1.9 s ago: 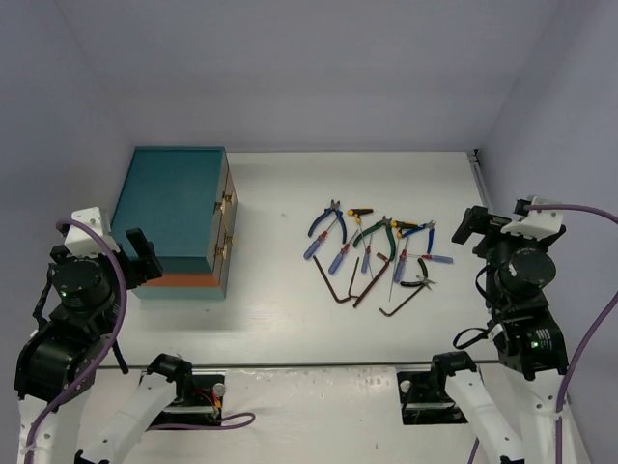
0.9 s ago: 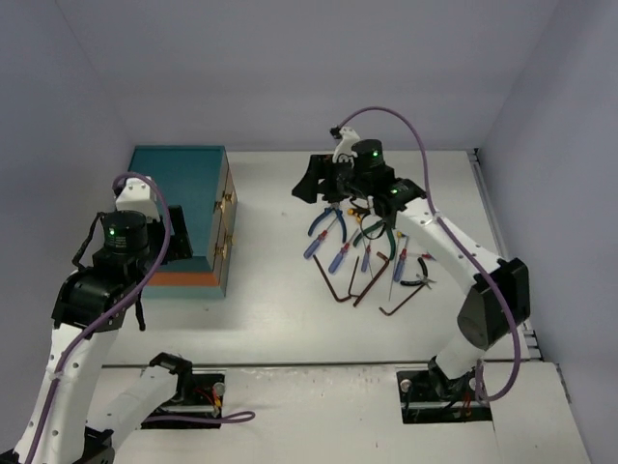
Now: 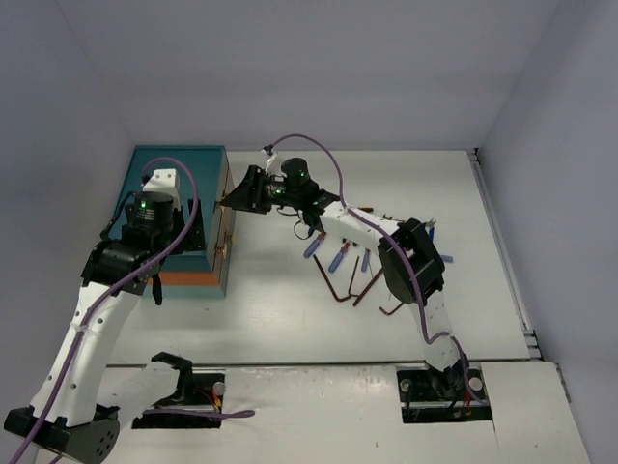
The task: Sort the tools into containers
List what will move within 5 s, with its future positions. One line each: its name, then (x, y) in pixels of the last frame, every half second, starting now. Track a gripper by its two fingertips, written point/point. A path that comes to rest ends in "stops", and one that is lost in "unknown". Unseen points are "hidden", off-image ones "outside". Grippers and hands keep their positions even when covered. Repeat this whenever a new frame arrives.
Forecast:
large clear drawer: (193, 210) (193, 210) (193, 210) (229, 211) (243, 211) stops
yellow and black T-handle wrench: (362, 230) (362, 230) (362, 230) (362, 230) (362, 230) (362, 230) (362, 230) (362, 230) (362, 225) (362, 198) (268, 147)
robot's left gripper: (162, 236)/(197, 234) (163, 237)/(198, 235) (163, 241)/(197, 238) (159, 244)/(193, 240) (159, 245)/(193, 240) (159, 245)/(193, 240) (145, 228)/(181, 222) (140, 244)/(177, 239) (141, 248)/(178, 243) (141, 249)/(178, 243) (137, 246)/(174, 240)
robot's right gripper: (223, 206)/(231, 209) (218, 206)/(223, 209) (223, 206)/(226, 208) (255, 205)/(258, 207) (275, 206)/(277, 207) (290, 198)/(293, 199) (345, 198)/(356, 197) (360, 220)/(368, 219) (358, 219)/(363, 218) (358, 191)/(360, 191) (260, 117)/(262, 117)

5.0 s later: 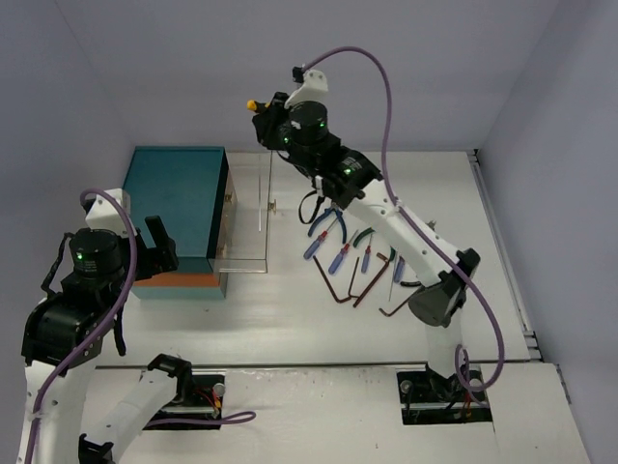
yellow and black T-handle wrench: (262, 143) (252, 182) (248, 196) (246, 203) stops
yellow and black T-handle wrench: (400, 244) (400, 244) (400, 244) (400, 244) (400, 244) (400, 244) (400, 243) (401, 243) (371, 178) (269, 172) (251, 192)
robot's right gripper: (257, 119)/(259, 120) (248, 166)/(250, 166) (237, 171)/(247, 173) (268, 171)/(283, 170) (407, 202)/(417, 204) (402, 231)/(407, 232) (399, 231)/(403, 231) (399, 231)/(401, 231) (377, 163)/(379, 163) (256, 140)/(258, 141) (234, 174)/(245, 176)

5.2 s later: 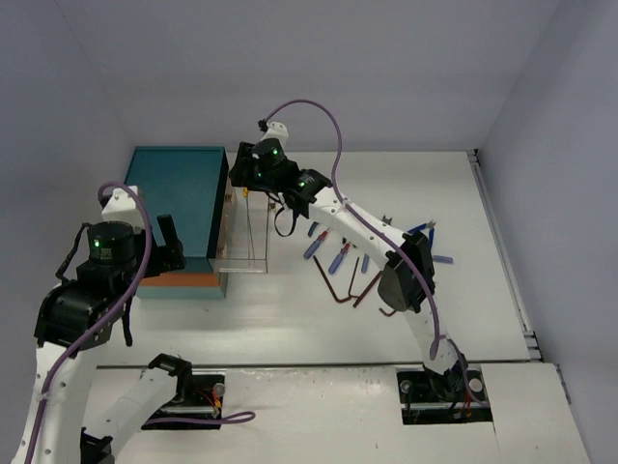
large clear drawer: (244, 211) (244, 211) (243, 211) (221, 210) (199, 210) (193, 210) stops
yellow and black T-handle wrench: (246, 203) (246, 203) (246, 203) (230, 201) hidden hidden hidden hidden hidden hidden hidden
yellow and black T-handle wrench: (250, 199) (250, 200) (250, 200) (234, 199) hidden hidden hidden hidden hidden hidden hidden
robot's left gripper: (145, 248)/(181, 242) (158, 238)/(193, 234) (163, 237)/(197, 233) (166, 241)/(199, 237) (165, 242)/(198, 237) (165, 242)/(198, 238) (157, 242)/(192, 241) (151, 244)/(187, 243) stops
robot's right gripper: (233, 174)/(248, 176) (320, 162)/(337, 162) (289, 215)/(304, 211) (254, 213)/(269, 208) (226, 216)/(241, 211) (225, 220)/(241, 216) (234, 226)/(247, 223) (225, 245)/(236, 243) (222, 254)/(230, 253) (220, 253)/(223, 254) (232, 252)/(235, 252)

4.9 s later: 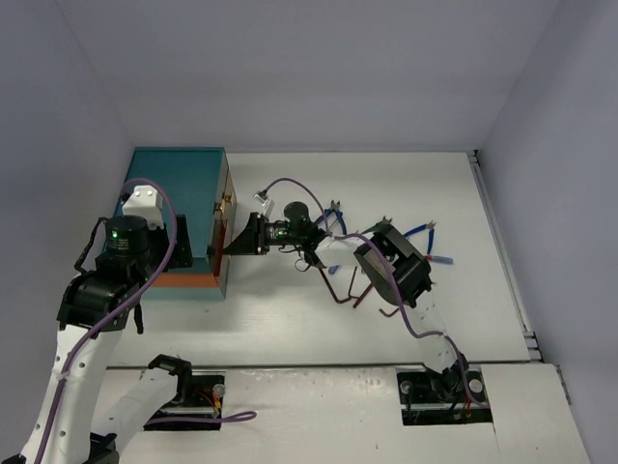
small clear drawer: (201, 252) (233, 253) (245, 252) (251, 252) stops
blue and red screwdriver: hidden (403, 265) (403, 265) (403, 265) (403, 265) (403, 265) (403, 265) (401, 263) (389, 240) (319, 221) (263, 239)
robot's right gripper: (228, 252)/(231, 252) (259, 252)/(261, 252) (274, 254)/(277, 254) (282, 253)/(286, 253) (314, 236)/(326, 235) (376, 233)/(394, 235) (401, 252)/(411, 255) (397, 266)/(407, 269) (400, 259)/(403, 260) (299, 207)/(303, 204) (260, 254)/(262, 250)

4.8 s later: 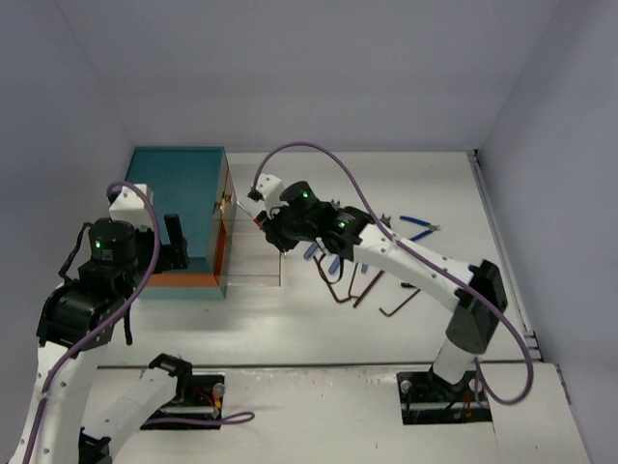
blue and red screwdriver: (265, 230) (261, 249) (260, 257) stops
blue and red screwdriver: (341, 255) (341, 255) (341, 255) (341, 255) (340, 256) (345, 250) (304, 222) (269, 218) (261, 239) (254, 257) (254, 257)
robot's right gripper: (270, 237)/(273, 233) (258, 254)/(260, 251) (255, 253)/(267, 242) (341, 212)/(356, 211) (336, 249)/(348, 251) (341, 255)/(345, 256) (324, 210)/(329, 210) (249, 240)/(252, 238) (250, 252)/(262, 240) (321, 208)/(336, 209) (322, 231)/(334, 233)

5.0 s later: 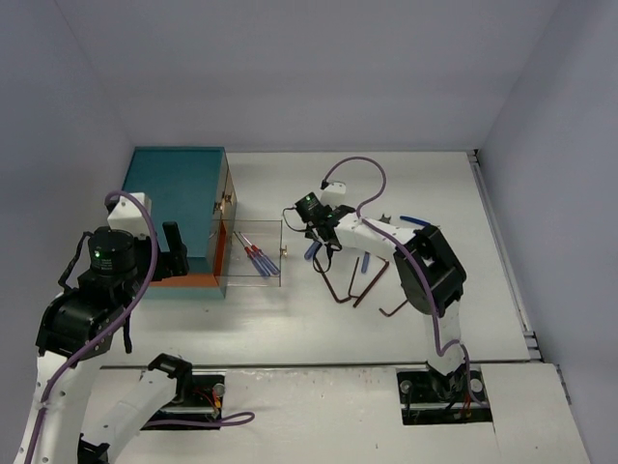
blue and red screwdriver: (318, 242) (319, 243) (292, 233) (264, 223) (254, 249) (247, 262) stops
small blue and red screwdriver: (367, 256) (367, 256) (367, 256) (367, 256) hidden (367, 256) (367, 256) (367, 256) (368, 256) (315, 222) (268, 243)
robot's right gripper: (321, 232)/(332, 234) (320, 239)/(326, 241) (323, 226)/(328, 227) (267, 210)/(272, 207) (250, 251)/(253, 247) (275, 235)/(288, 225) (376, 233)/(385, 233) (367, 251)/(375, 252) (367, 253)/(370, 253) (321, 210)/(324, 209) (257, 238)/(259, 237)

